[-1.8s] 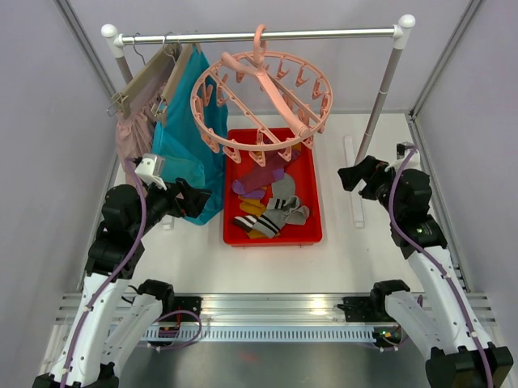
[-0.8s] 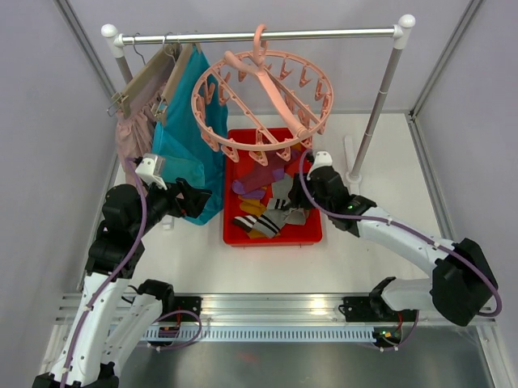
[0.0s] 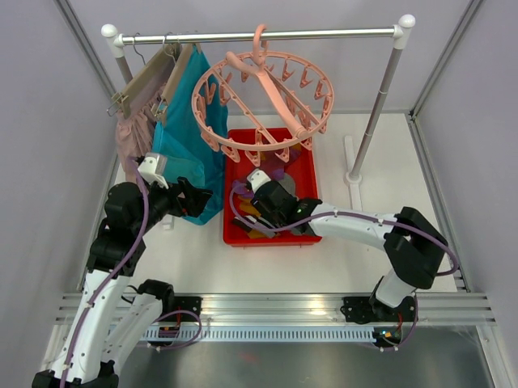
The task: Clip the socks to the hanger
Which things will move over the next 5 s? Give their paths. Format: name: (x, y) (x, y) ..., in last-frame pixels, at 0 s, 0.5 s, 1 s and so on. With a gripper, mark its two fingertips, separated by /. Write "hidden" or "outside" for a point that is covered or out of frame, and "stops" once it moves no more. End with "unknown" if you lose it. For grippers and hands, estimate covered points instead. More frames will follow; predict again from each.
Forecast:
grey sock with black stripes: (291, 216) (288, 216) hidden (288, 218) (287, 210) (280, 211) (276, 216) (272, 216) (267, 216) (263, 217) (261, 219)
robot's left gripper: (187, 186)/(210, 191) (187, 186)/(211, 191) (187, 187)/(211, 191) (195, 187)/(217, 192) (227, 184)/(243, 196) (249, 181)/(259, 196) (262, 188)/(267, 199) (269, 199)/(269, 199) (264, 199)/(264, 199) (260, 201)/(260, 201) (258, 204)/(258, 204)
robot's right gripper: (271, 209)/(282, 199) (274, 213)/(282, 202) (276, 209)/(280, 204) (281, 202)/(281, 202) (283, 191)/(283, 191) (279, 199)/(279, 199) (274, 199)/(274, 199) (273, 198)/(273, 198) (292, 184)/(308, 174) (301, 166)/(318, 156) (290, 161)/(306, 149)

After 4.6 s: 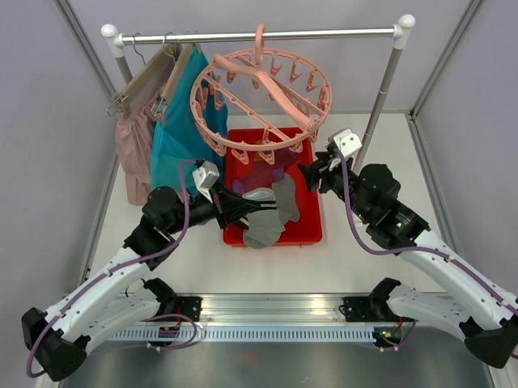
grey sock with black stripes: (262, 217) (261, 219) (260, 220) (260, 220) (261, 219) (267, 207) (274, 201) (277, 196) (278, 196) (276, 193) (255, 187)
robot's left gripper: (260, 202)/(260, 202) (258, 204)/(258, 204) (257, 205)/(257, 205) (257, 206)/(257, 206) (258, 205)/(258, 205) (266, 184)/(266, 184) (279, 181)/(279, 181) (281, 175)/(281, 175) (282, 172)/(282, 172) (282, 171)/(282, 171) (258, 157)/(258, 157)
robot's right gripper: (299, 164)/(315, 153) (288, 159)/(305, 147) (285, 155)/(303, 142) (286, 149)/(305, 136) (294, 141)/(298, 139) (290, 142)/(292, 141) (289, 144)/(291, 143) (288, 145)/(290, 144) (288, 145)/(290, 144) (283, 148)/(294, 141) (292, 160)/(309, 149)

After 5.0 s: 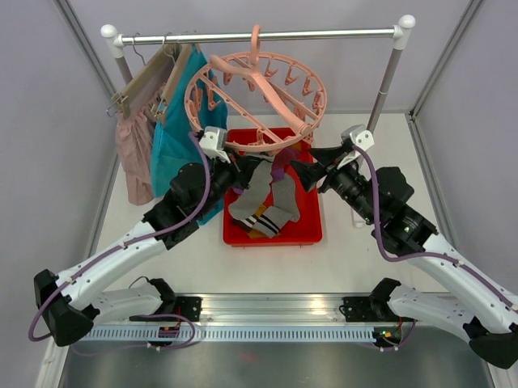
grey sock with black stripes: (253, 187) (222, 188) (224, 188) (217, 188) (212, 189) (210, 188) (224, 191) (231, 181) (229, 184) (226, 183) (224, 181)
grey sock with black stripes: (277, 205) (277, 205) (277, 205) (277, 205) (277, 205) (278, 204) (279, 204) (279, 208) (270, 213) (263, 223) (254, 230)
robot's left gripper: (258, 157)/(258, 157) (214, 155)/(214, 155) (210, 157)/(210, 157) (210, 156)/(210, 156) (211, 156)/(211, 156) (212, 157)/(212, 157) (210, 165)/(215, 165) (223, 181)/(235, 191) (235, 195)/(244, 212) (245, 194)/(254, 213) (246, 203)/(252, 224)
robot's right gripper: (292, 160)/(309, 149) (285, 187)/(299, 180) (275, 203)/(285, 199) (262, 219)/(272, 213) (265, 223)/(273, 218) (268, 212)/(268, 212) (275, 200)/(275, 200) (281, 201)/(281, 201) (276, 200)/(276, 200) (264, 214)/(264, 214) (253, 213)/(253, 213)

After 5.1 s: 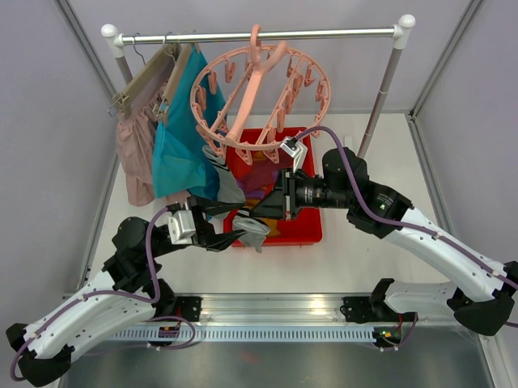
grey sock with black stripes: (224, 180) (221, 177) (221, 177) (221, 176) (221, 176) (221, 177) (222, 178) (222, 178) (220, 176) (213, 172) (213, 172)
grey sock with black stripes: (252, 230) (251, 232) (253, 231) (253, 221) (253, 216) (253, 214) (253, 214) (253, 213) (258, 213) (267, 201) (266, 192)
robot's left gripper: (247, 205)/(253, 226) (249, 213)/(251, 220) (251, 216)/(251, 216) (251, 206)/(251, 206) (246, 199)/(246, 199) (247, 198)/(247, 198) (248, 199)/(248, 199) (248, 200)/(248, 200) (254, 197)/(254, 197) (267, 180)/(267, 180) (266, 172)/(266, 172)
robot's right gripper: (251, 212)/(251, 212) (250, 210)/(250, 210) (255, 202)/(264, 198) (305, 171)/(322, 164) (289, 171)/(307, 162) (283, 166)/(304, 156) (279, 156)/(301, 146) (280, 149)/(297, 143) (285, 144)/(292, 142) (281, 150)/(288, 147) (282, 150)/(288, 148)

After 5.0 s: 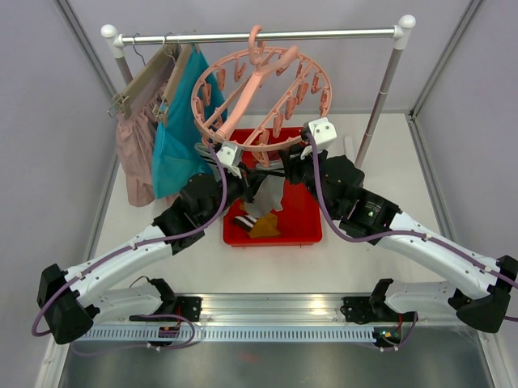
grey sock with black stripes: (266, 191) (269, 186) (267, 184) (267, 184) (269, 184) (270, 184) (270, 184) (270, 184) (270, 185) (267, 188) (243, 184)
robot's left gripper: (266, 172)/(266, 172) (266, 171)/(266, 171) (267, 168)/(267, 168) (267, 166)/(267, 166) (267, 167)/(267, 167) (267, 166)/(267, 166) (266, 163)/(266, 163) (265, 163)/(265, 163) (268, 164)/(268, 164) (269, 168)/(269, 168) (247, 164)/(247, 164)
robot's right gripper: (282, 150)/(288, 147) (281, 150)/(288, 148) (282, 150)/(288, 147) (282, 149)/(289, 147) (282, 149)/(289, 147) (281, 150)/(287, 148) (279, 150)/(286, 148) (276, 154)/(282, 151) (276, 154)/(282, 151) (269, 159)/(288, 150) (284, 165)/(309, 155)

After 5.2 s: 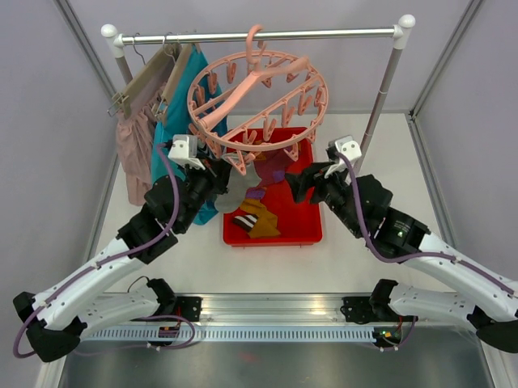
grey sock with black stripes: (236, 183) (214, 179) (212, 178) (215, 178) (217, 178) (217, 178) (217, 178) (218, 178) (218, 178) (219, 180) (223, 184)
maroon sock with purple toe: (265, 172) (265, 172) (265, 172) (265, 172) (264, 179) (263, 187) (263, 191) (263, 195) (264, 195) (268, 198) (273, 200)
robot's left gripper: (232, 158)/(232, 158) (206, 153)/(206, 153) (208, 154)/(208, 154) (211, 153)/(211, 153) (212, 154)/(212, 154) (212, 153)/(212, 153) (213, 153)/(213, 153) (212, 153)/(212, 153) (211, 152)/(211, 152) (214, 154)/(214, 154) (219, 159)/(224, 159)
robot's right gripper: (286, 173)/(310, 164) (265, 203)/(284, 193) (270, 165)/(288, 163) (277, 170)/(293, 171) (284, 176)/(284, 176) (278, 197)/(278, 197) (275, 198)/(292, 195) (277, 177)/(294, 178) (283, 180)/(296, 180) (297, 195)/(297, 195) (295, 193)/(295, 193)

